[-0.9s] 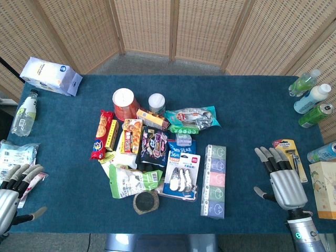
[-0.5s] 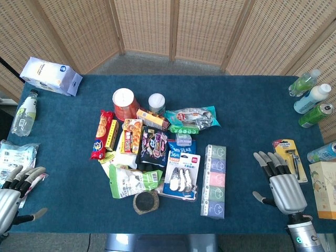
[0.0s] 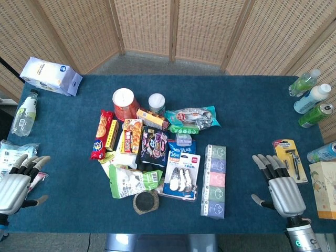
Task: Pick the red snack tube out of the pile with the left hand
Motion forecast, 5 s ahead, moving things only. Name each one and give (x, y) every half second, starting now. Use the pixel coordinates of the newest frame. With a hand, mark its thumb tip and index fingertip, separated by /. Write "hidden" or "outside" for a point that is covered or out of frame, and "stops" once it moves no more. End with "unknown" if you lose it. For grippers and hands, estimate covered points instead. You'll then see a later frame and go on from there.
red snack tube: (102, 135) (102, 135) (102, 135) (102, 135) (102, 135) (101, 134) (97, 131) (97, 131) (97, 131) (97, 130) (97, 126)
left robot hand: (47, 196)/(50, 157) (59, 178)/(65, 141) (81, 167)/(89, 132) (97, 164)/(105, 131) (103, 175)/(112, 140) (103, 184)/(114, 150) (90, 179)/(98, 144) (74, 169)/(75, 133) (78, 157)/(74, 123) (91, 152)/(87, 121) (92, 142)/(91, 122)
right robot hand: (252, 195)/(253, 156) (256, 194)/(258, 155) (260, 194)/(264, 154) (262, 194)/(268, 154) (264, 194)/(270, 155) (264, 196)/(271, 156) (264, 196)/(270, 156) (263, 197)/(269, 157) (263, 200)/(270, 159) (264, 203)/(273, 162) (271, 207)/(283, 165)

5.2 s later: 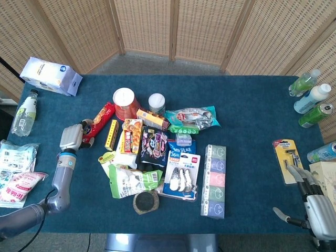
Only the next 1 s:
red snack tube: (98, 124) (86, 114) (61, 107)
left robot hand: (93, 139)/(93, 122) (83, 131)/(81, 113) (57, 132)/(52, 109)
right robot hand: (274, 208)/(287, 166) (270, 206)/(284, 164) (262, 204)/(274, 162)

